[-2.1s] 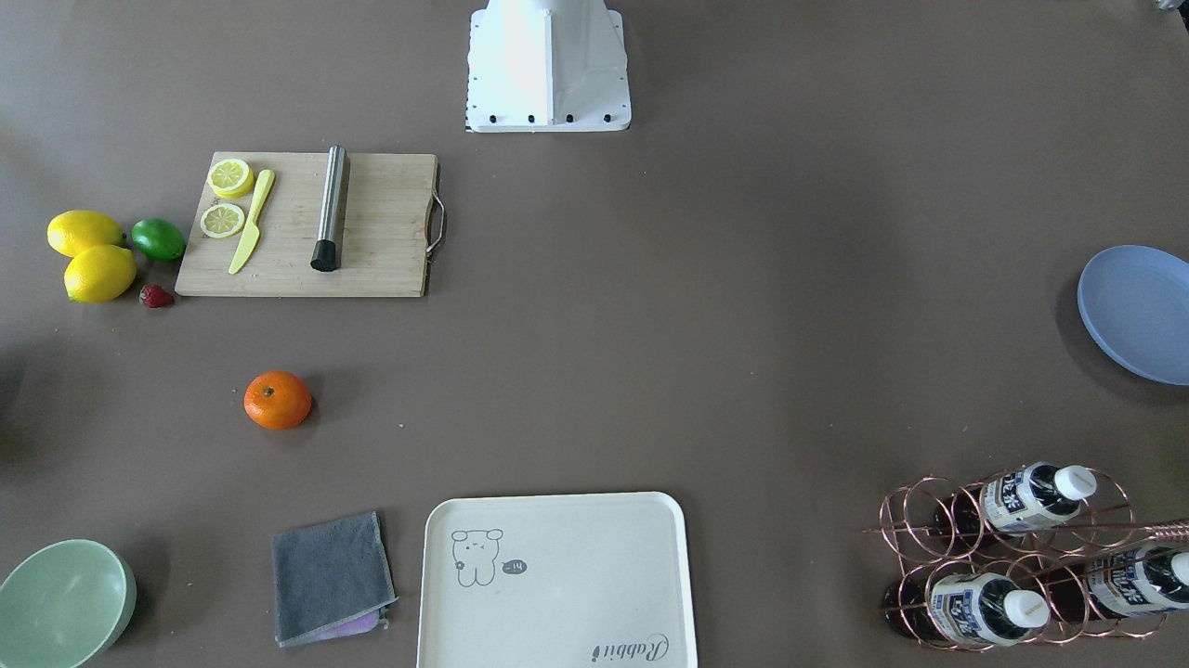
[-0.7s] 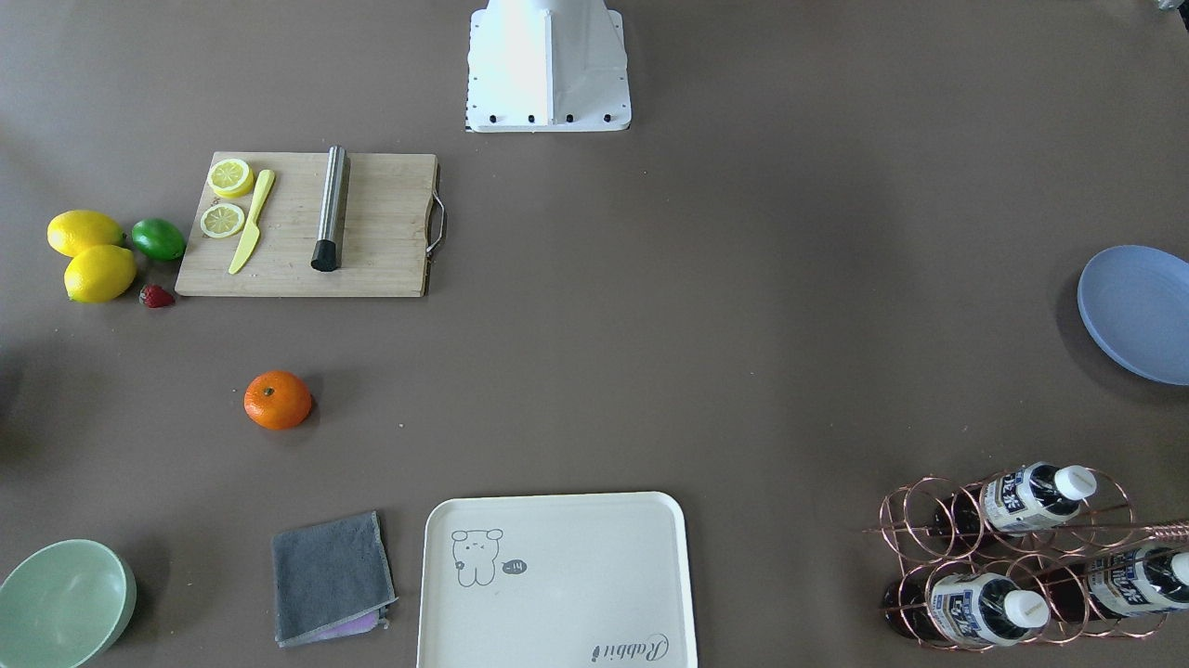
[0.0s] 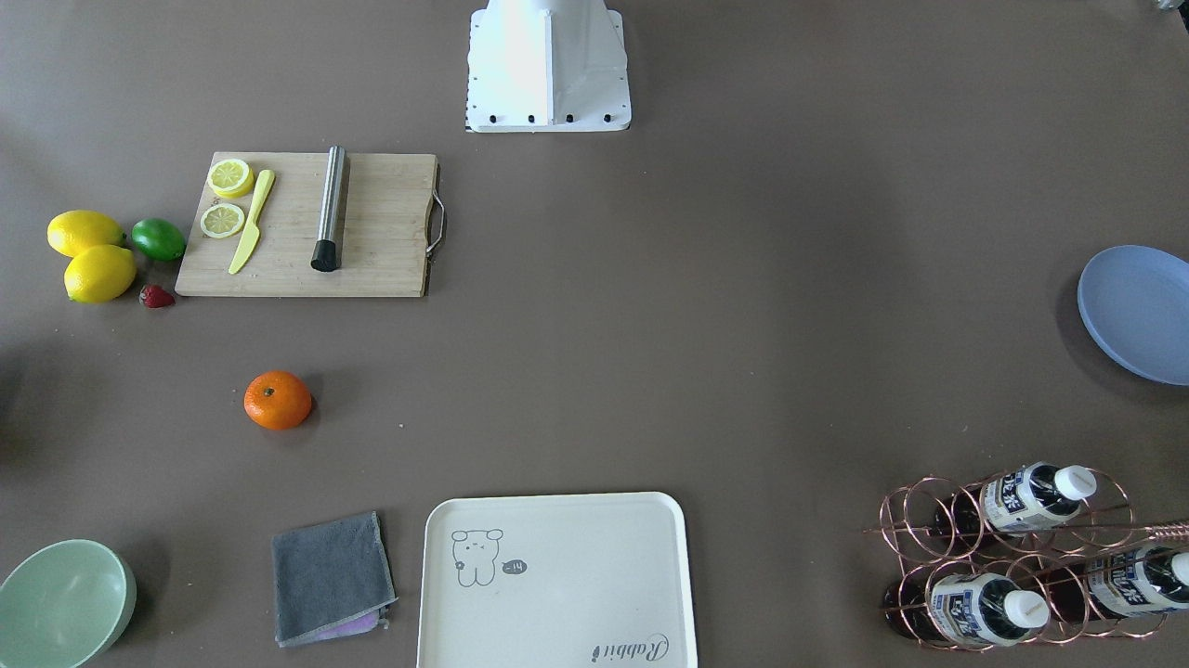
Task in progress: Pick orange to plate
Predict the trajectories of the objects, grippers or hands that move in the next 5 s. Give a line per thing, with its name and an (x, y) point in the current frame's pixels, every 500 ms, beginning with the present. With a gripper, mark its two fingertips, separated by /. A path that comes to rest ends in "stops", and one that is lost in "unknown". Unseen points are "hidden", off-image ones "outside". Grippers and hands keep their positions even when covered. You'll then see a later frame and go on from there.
robot's left gripper: outside outside outside outside outside outside/(1185, 300) outside outside outside outside outside

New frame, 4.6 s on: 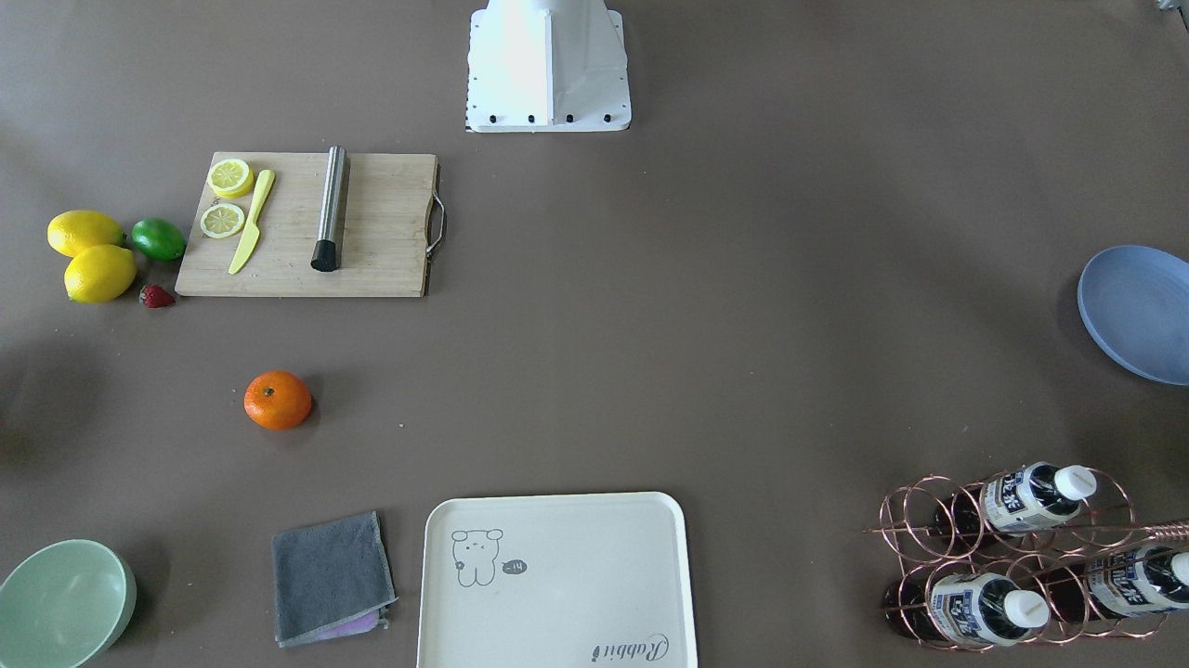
blue plate: (1167, 315) (1157, 326) (1148, 337) (1139, 348) (996, 355) (799, 345) (653, 326) (603, 313) (553, 301) stops
orange: (277, 399) (277, 399) (277, 399) (277, 399) (277, 399) (277, 399) (279, 399) (282, 400) (286, 401) (442, 353) (517, 326)
robot's left gripper: outside outside outside outside (1103, 363)/(1100, 363) (878, 324)/(875, 324) (690, 307)/(688, 307) (632, 287)/(629, 287) (634, 284)/(616, 285) (679, 297)/(622, 302) (773, 337)/(714, 341)
robot's right gripper: outside outside outside outside (20, 297)/outside (201, 335)/(122, 353) (296, 386)/(225, 400) (317, 393)/(251, 405) (319, 395)/(262, 406) (452, 366)/(396, 376) (586, 294)/(533, 301)

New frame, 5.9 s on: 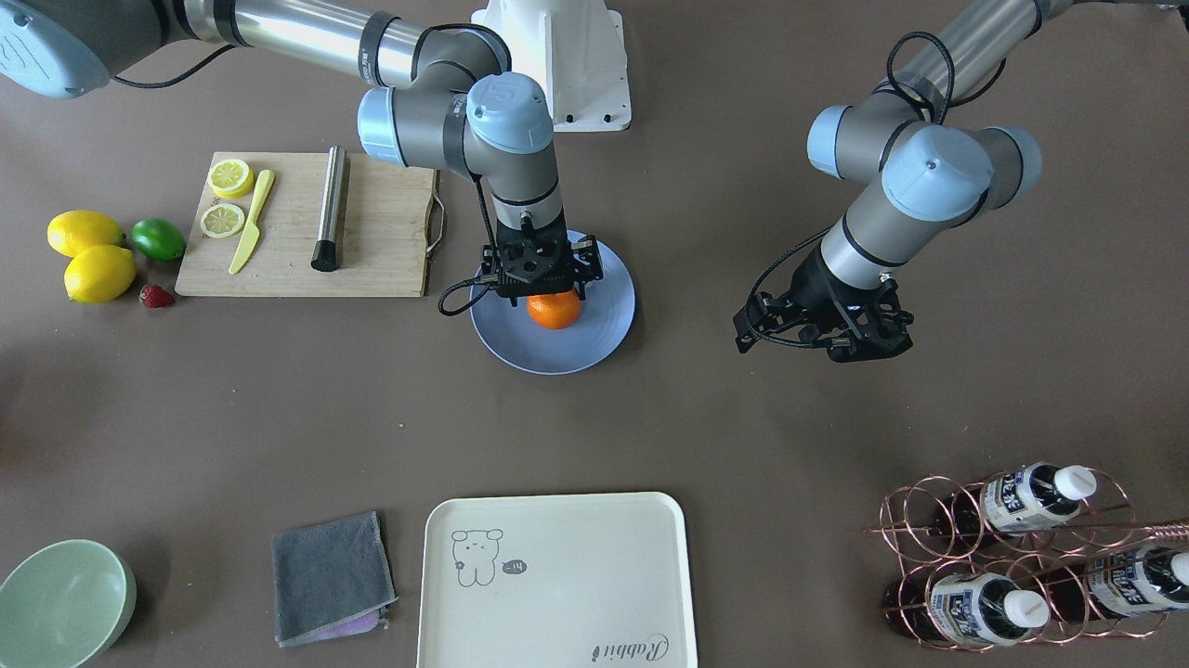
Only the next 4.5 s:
robot's left gripper: (797, 346)/(738, 351) (880, 364)/(817, 369) (1130, 369)/(1054, 368) outside outside outside outside stops
robot's right gripper: (580, 297)/(517, 303) (489, 321)/(418, 329) (125, 372)/(39, 392) outside outside outside outside outside stops

